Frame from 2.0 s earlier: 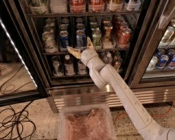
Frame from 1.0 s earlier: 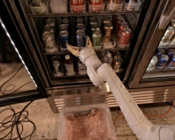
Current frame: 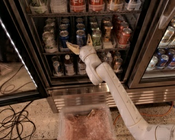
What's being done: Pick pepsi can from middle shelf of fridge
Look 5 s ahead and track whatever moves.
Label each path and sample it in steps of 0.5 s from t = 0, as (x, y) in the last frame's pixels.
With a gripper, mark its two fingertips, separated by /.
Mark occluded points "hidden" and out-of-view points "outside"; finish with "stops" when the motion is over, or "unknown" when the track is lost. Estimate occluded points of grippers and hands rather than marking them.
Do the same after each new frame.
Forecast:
robot gripper: (66, 42)/(89, 34) (70, 40)/(87, 34) (72, 39)/(86, 34) (70, 40)/(86, 34) (68, 41)/(86, 34) (67, 42)/(88, 34) (67, 42)/(87, 34) (69, 39)/(88, 33) (71, 38)/(87, 33) (72, 37)/(87, 33) (73, 36)/(86, 33)

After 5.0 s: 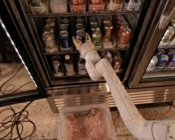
blue pepsi can: (81, 39) (81, 39) (81, 38) (81, 36) (81, 34) (82, 34) (83, 34) (85, 36) (86, 37) (87, 38) (88, 40)
robot gripper: (73, 36)/(86, 33) (73, 36)/(86, 33) (73, 35)/(87, 31) (73, 33)/(87, 29) (73, 31)/(87, 27) (75, 31)/(88, 27) (75, 31)/(89, 26) (77, 33)/(90, 28) (78, 33)/(92, 28) (79, 35)/(92, 30) (80, 39)/(94, 32)

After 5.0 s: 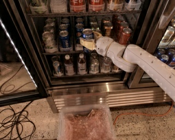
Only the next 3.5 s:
blue pepsi can: (88, 40) (88, 45) (88, 47) (86, 52) (84, 62) (82, 72) (81, 77) (81, 79)
robot gripper: (80, 39)/(94, 32) (80, 43)/(94, 35) (80, 45)/(93, 37) (78, 51)/(91, 42) (76, 62)/(89, 52) (74, 72)/(87, 62) (73, 77)/(86, 67) (72, 79)/(85, 68)

